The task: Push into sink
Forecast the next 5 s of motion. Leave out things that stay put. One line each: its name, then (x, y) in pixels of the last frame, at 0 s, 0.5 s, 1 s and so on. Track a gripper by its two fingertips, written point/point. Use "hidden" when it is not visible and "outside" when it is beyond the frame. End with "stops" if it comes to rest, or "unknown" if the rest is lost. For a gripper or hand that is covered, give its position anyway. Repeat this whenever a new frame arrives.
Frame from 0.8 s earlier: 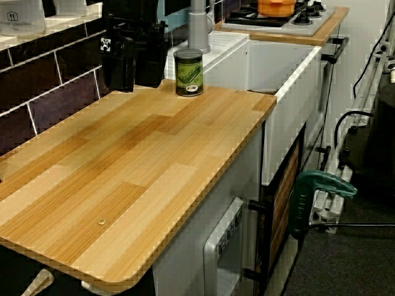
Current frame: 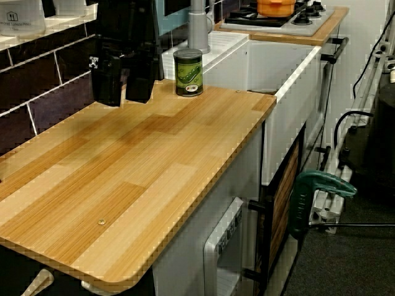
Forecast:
green tin can: (189, 73) (189, 73) (189, 73) (189, 73) (192, 72) (196, 71) (206, 70) (225, 68) hidden hidden hidden
black robot gripper: (110, 104)/(137, 101) (116, 97)/(142, 95) (122, 89)/(148, 89) (127, 81)/(153, 83) (137, 79)/(161, 79) (147, 78)/(170, 76) (161, 75)/(184, 73) (181, 67)/(204, 70) (194, 65)/(217, 68) (206, 63)/(228, 67) (213, 62)/(235, 66)

